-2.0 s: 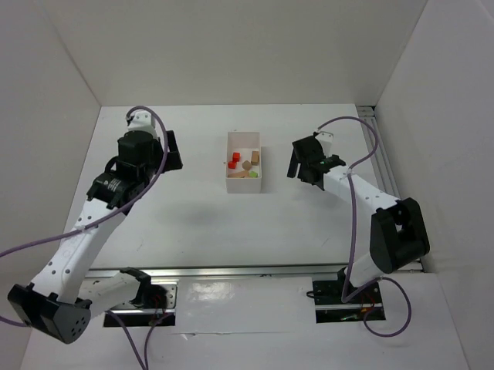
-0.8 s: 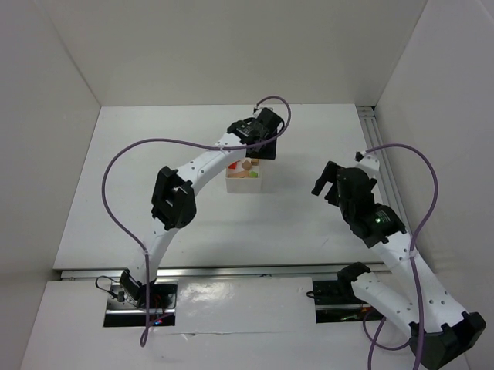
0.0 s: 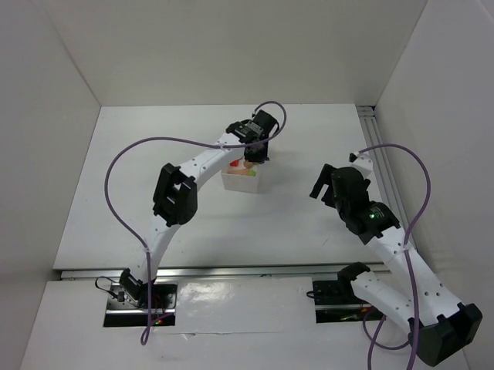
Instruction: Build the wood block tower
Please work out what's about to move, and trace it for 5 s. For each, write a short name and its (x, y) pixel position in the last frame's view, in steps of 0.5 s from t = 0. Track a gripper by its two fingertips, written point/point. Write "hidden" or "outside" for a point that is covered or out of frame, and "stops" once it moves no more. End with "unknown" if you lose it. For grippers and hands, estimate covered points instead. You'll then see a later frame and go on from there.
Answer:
white plastic bin: (242, 161) (270, 163) (281, 168) (276, 175) (279, 171) (288, 166) (297, 161) (301, 160) (295, 147) (242, 137) (158, 146)
long wooden plank: (238, 173) hidden hidden hidden hidden hidden hidden (262, 156) (262, 156) hidden (262, 156)
green cube: (252, 173) hidden hidden hidden hidden hidden (250, 160) stops
red cube: (234, 163) hidden hidden hidden hidden hidden (271, 173) stops
robot's left gripper: (261, 162)/(261, 162) (278, 161)/(278, 161) (280, 160)/(280, 160) (271, 162)/(271, 162) (271, 159)/(271, 159) (284, 156)/(284, 156) (290, 149)/(290, 149) (296, 153)/(296, 153) (304, 156)/(304, 156) (230, 110)/(230, 110) (172, 135)/(172, 135)
robot's right gripper: (316, 185)/(340, 194) (315, 186)/(339, 194) (316, 185)/(341, 192) (316, 185)/(340, 193) (315, 185)/(340, 193) (314, 185)/(340, 193) (315, 179)/(341, 187) (320, 159)/(348, 169) (337, 142)/(366, 154) (327, 134)/(356, 145) (295, 146)/(322, 151)

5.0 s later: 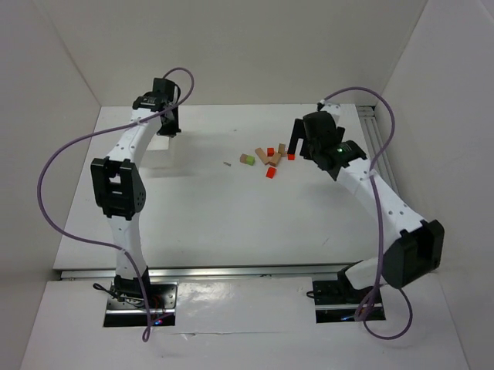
short wooden block: (282, 150) (282, 150) (282, 150) (282, 150) (283, 151) (282, 163) (278, 187) (274, 194) stops
robot's left gripper: (172, 135)/(172, 135) (158, 144)/(167, 144) (170, 132)/(188, 133) (186, 145)/(204, 144) (193, 148)/(211, 148) (194, 148)/(211, 148) (199, 150)/(217, 150) (204, 151)/(222, 152) stops
robot's right gripper: (295, 146)/(322, 151) (282, 159)/(300, 162) (275, 147)/(292, 150) (279, 143)/(290, 145) (282, 144)/(287, 145) (284, 141)/(290, 142) (275, 179)/(281, 179) (272, 187)/(278, 187) (265, 173)/(281, 174) (272, 157)/(286, 160) (273, 158)/(282, 160)

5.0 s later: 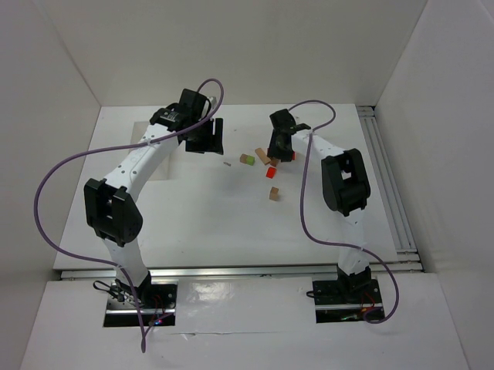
short wooden block: (275, 160) (276, 161) (272, 165) (262, 170) (260, 171) (258, 170) hidden (245, 188) (239, 193) (241, 196) hidden
robot's left gripper: (205, 152)/(223, 152) (207, 152)/(224, 153) (219, 151)/(236, 151) (246, 154)/(255, 147) (250, 169)/(257, 160) (256, 169)/(258, 166) (237, 164)/(242, 162) (240, 186)/(246, 187) (235, 188)/(241, 189) (237, 193)/(245, 194) (232, 194)/(246, 195)
robot's right gripper: (273, 158)/(282, 160) (271, 159)/(280, 161) (275, 164)/(281, 164) (258, 169)/(263, 168) (256, 170)/(261, 168) (254, 170)/(259, 168) (262, 172)/(281, 167) (280, 174)/(299, 179) (272, 183)/(290, 188) (267, 190)/(284, 194) (271, 193)/(280, 195)

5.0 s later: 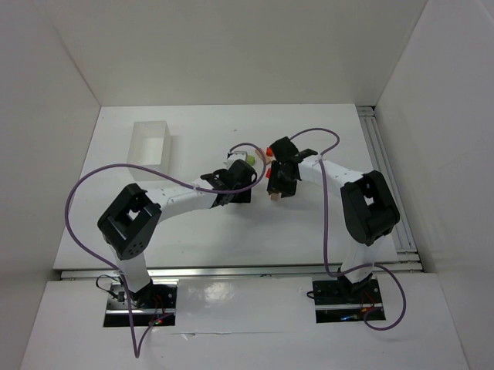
robot's left gripper: (232, 194)/(246, 195) (232, 194)/(246, 195) (236, 196)/(247, 197) (242, 196)/(245, 196) (237, 195)/(255, 197) (242, 190)/(258, 190) (244, 192)/(252, 192) (248, 194)/(255, 194) (253, 195)/(259, 195) (252, 192)/(258, 192) (248, 192)/(260, 193)
robot's right gripper: (270, 193)/(281, 196) (270, 194)/(277, 195) (266, 196)/(276, 197) (268, 181)/(290, 184) (300, 176)/(323, 184) (301, 176)/(324, 185) (300, 181)/(323, 189) (299, 182)/(322, 189) stops

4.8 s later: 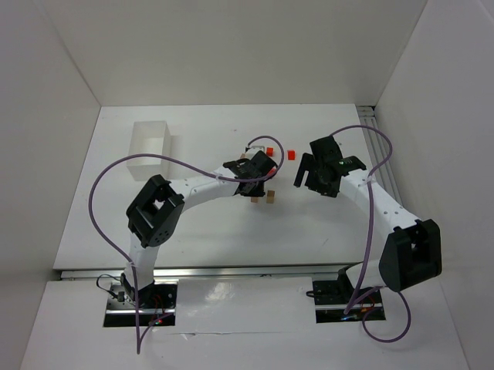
long wooden plank: hidden hidden hidden (262, 156) (261, 155) (260, 155) (260, 156) (258, 164) (256, 172) (256, 175) (257, 177)
robot's left gripper: (251, 192)/(258, 192) (245, 193)/(261, 194) (222, 158)/(242, 154) (195, 171)/(213, 166) (194, 173)/(213, 167) (191, 163)/(210, 157) (214, 165)/(230, 159) (240, 170)/(252, 163) (248, 170)/(257, 163) (254, 165)/(255, 164) (254, 165)/(255, 164)
robot's right gripper: (299, 185)/(321, 192) (298, 185)/(321, 192) (276, 162)/(297, 165) (259, 167)/(277, 165) (257, 161)/(267, 159) (255, 154)/(261, 152) (261, 166)/(266, 164) (260, 174)/(265, 172) (257, 178)/(262, 176) stops

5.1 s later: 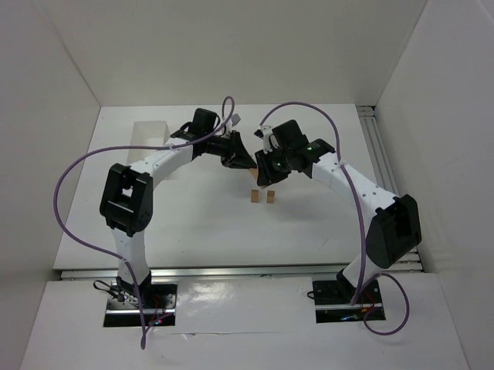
long wooden plank: (258, 178) (262, 180) (265, 179) (265, 181) (261, 190) (259, 185) stops
robot's left gripper: (254, 167)/(255, 167) (251, 175)/(257, 170) (248, 178)/(257, 172) (258, 175)/(261, 172) (257, 180)/(259, 179) (251, 177)/(252, 176) (250, 176)/(252, 174) stops
robot's right gripper: (259, 182)/(265, 180) (263, 184)/(268, 181) (265, 184)/(270, 182) (265, 185)/(270, 183) (261, 187)/(279, 180) (261, 180)/(280, 176) (254, 177)/(270, 171) (259, 184)/(274, 176) (256, 178)/(267, 169) (252, 180)/(261, 170) (253, 180)/(260, 172)

